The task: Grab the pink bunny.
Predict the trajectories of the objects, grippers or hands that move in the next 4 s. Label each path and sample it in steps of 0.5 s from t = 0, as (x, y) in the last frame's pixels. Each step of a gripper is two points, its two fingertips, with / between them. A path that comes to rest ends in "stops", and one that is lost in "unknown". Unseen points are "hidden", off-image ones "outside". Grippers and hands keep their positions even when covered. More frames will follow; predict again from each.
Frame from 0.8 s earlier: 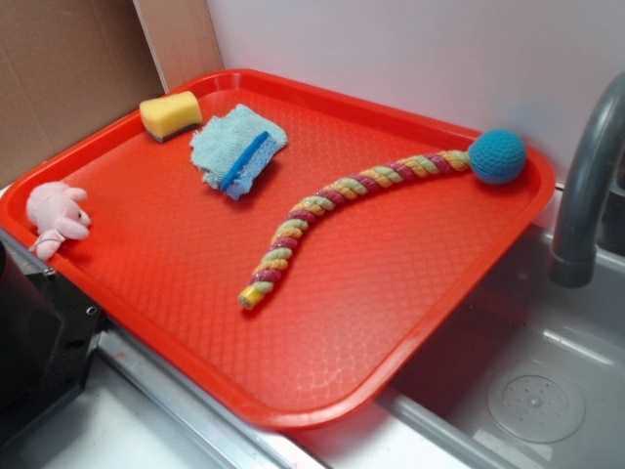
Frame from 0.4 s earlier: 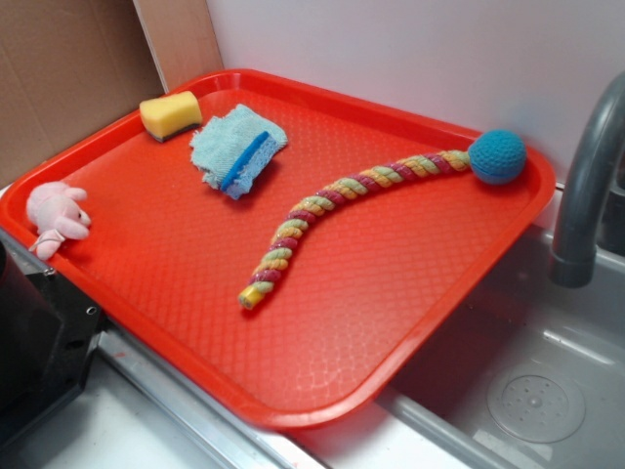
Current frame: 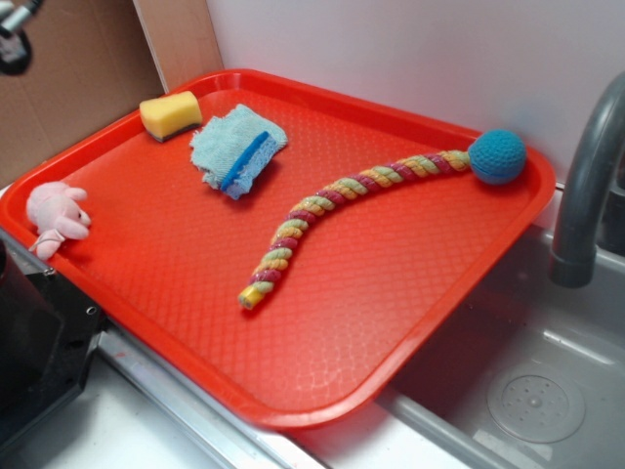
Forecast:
pink plush bunny: (57, 217) (57, 217) (57, 217) (57, 217) (57, 217) (57, 213) (50, 201) (51, 199) (58, 171)
robot's right gripper: outside/(19, 75) outside/(59, 133) (13, 189)/(90, 173) (13, 200)/(91, 184) (33, 216)/(95, 206) (31, 215)/(101, 205) (15, 225)/(85, 207) (41, 222)/(93, 212) (68, 200)/(116, 201)

